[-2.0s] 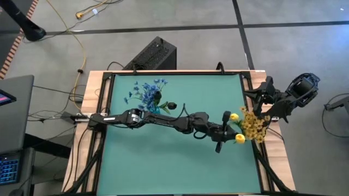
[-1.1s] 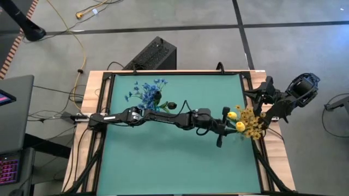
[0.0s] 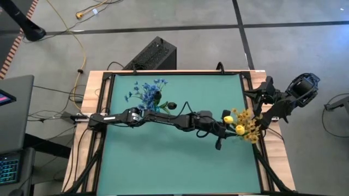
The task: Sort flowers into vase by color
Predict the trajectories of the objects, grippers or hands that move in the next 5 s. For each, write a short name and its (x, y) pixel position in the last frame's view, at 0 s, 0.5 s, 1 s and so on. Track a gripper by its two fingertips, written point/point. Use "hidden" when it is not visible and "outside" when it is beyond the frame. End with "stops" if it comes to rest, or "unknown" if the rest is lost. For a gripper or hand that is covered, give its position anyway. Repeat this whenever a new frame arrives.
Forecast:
yellow daisy bunch: (246, 126) (245, 126) (249, 126) stops
robot's left gripper: (241, 135)/(241, 135) (240, 135)/(240, 136) (240, 132)/(239, 138) (236, 130)/(234, 135) (217, 134)/(214, 140) (196, 120)/(194, 127) (170, 94)/(170, 101) (135, 87)/(136, 94) (125, 94)/(125, 101) (125, 98)/(125, 104) (126, 99)/(125, 106)
robot's right gripper: (243, 93)/(243, 92) (243, 93)/(243, 92) (243, 94)/(243, 93) (243, 94)/(243, 93) (244, 89)/(244, 88) (251, 81)/(251, 81) (243, 87)/(243, 87) (242, 86)/(242, 85) (239, 92)/(239, 92) (238, 98)/(238, 98) (236, 103)/(236, 103)

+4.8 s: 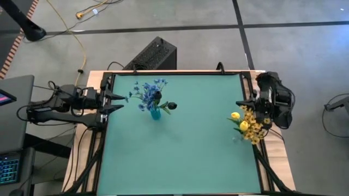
yellow tulip bunch: (239, 124) (238, 124) (236, 125) (236, 126) (237, 127) (237, 128) (236, 128) (236, 128) (237, 130) (238, 133) (238, 133)
yellow daisy bunch: (252, 126) (251, 126) (249, 127) (249, 128) (249, 130) (249, 130) (248, 129) (248, 129) (249, 131) (251, 133) (252, 133)
robot's left gripper: (126, 99)/(125, 105) (126, 100)/(126, 106) (127, 100)/(126, 107) (127, 100)/(126, 107) (127, 101)/(126, 108) (128, 103)/(127, 110) (138, 114)/(136, 119) (143, 117)/(142, 123) (138, 114)/(138, 119) stops
robot's right gripper: (237, 102)/(237, 102) (235, 104)/(235, 104) (234, 109)/(234, 109) (233, 109)/(234, 109) (233, 112)/(233, 112) (232, 112)/(232, 112) (232, 113)/(232, 112) (232, 113)/(232, 112) (231, 114)/(231, 114) (230, 119)/(230, 119) (230, 120)/(230, 119)

